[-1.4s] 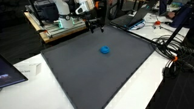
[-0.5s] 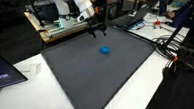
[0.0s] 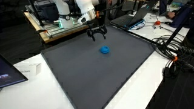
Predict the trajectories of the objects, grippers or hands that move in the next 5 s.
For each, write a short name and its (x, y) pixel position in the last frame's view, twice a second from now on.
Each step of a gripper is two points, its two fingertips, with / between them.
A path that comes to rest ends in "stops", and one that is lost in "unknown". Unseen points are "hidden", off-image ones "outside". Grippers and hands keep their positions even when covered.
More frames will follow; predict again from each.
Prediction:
gripper: (95, 41)/(105, 39) (93, 42)/(104, 40) (95, 36)/(107, 34) (97, 36)/(110, 32) (98, 42)/(109, 38) (99, 45)/(109, 40) (100, 46)/(109, 41) (100, 46)/(109, 41) (100, 50)/(108, 43) (101, 51)/(108, 45) (102, 51)/(106, 47)

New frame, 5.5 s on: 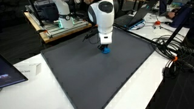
gripper: (103, 51)/(106, 48) (104, 50)/(105, 49) (104, 51)/(107, 48) (102, 50)/(109, 43) (103, 42)/(111, 36) (103, 36)/(111, 34) (104, 32)/(113, 33) (107, 31)/(117, 34) (108, 32)/(117, 37) (109, 33)/(117, 38) (109, 33)/(117, 38)

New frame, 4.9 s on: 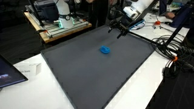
gripper: (109, 33)/(117, 38) (108, 33)/(116, 38) (105, 34)/(113, 38) (102, 35)/(111, 38) (103, 38)/(112, 37) (103, 40)/(112, 36) (103, 44)/(112, 39) (101, 47)/(108, 40) (100, 50)/(106, 41) (99, 53)/(104, 44) (98, 55)/(103, 45)

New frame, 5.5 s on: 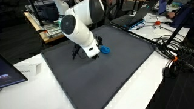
gripper: (97, 57)/(101, 46) (97, 59)/(100, 48) (95, 56)/(98, 46) (95, 50)/(98, 41) (96, 44)/(100, 36) (96, 42)/(101, 36) (94, 42)/(101, 37) (92, 43)/(100, 38) (95, 42)/(102, 37) (98, 43)/(105, 38) (101, 45)/(107, 40)

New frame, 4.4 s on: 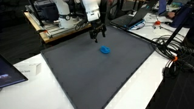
gripper: (97, 42)/(104, 37) (101, 44)/(107, 39) (101, 46)/(108, 41) (101, 48)/(107, 43) (102, 50)/(106, 45) (104, 51)/(106, 45) (105, 51)/(104, 45) (106, 51)/(103, 45) (106, 51)/(103, 46) (106, 51)/(104, 48) (106, 51)/(104, 48)

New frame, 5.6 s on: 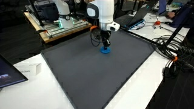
gripper: (106, 49)/(105, 49) (106, 49)/(105, 49) (106, 50)/(104, 47) (106, 49)/(105, 43) (107, 44)/(109, 37) (104, 39)/(109, 33) (102, 33)/(110, 28) (101, 29)/(110, 24) (101, 27)/(111, 24) stops

